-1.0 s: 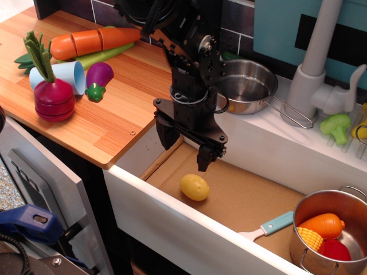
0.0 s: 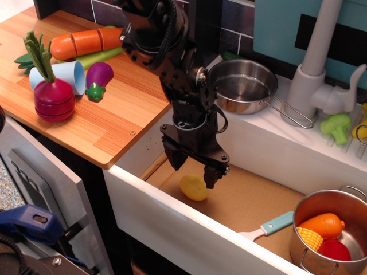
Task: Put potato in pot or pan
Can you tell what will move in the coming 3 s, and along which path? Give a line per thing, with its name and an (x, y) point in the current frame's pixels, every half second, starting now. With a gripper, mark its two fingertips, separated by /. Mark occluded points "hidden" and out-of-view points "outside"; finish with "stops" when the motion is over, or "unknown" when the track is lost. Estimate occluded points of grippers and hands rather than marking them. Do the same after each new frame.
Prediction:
yellow toy potato: (194, 187) (195, 186) (196, 185) (194, 176) (194, 122) (220, 87) (247, 52)
black robot gripper: (176, 170)/(209, 188) (177, 180)/(209, 196) (179, 188)/(208, 203) (175, 180)/(206, 195) (173, 123)/(207, 143) (202, 87)/(231, 109) (231, 50)/(256, 74)

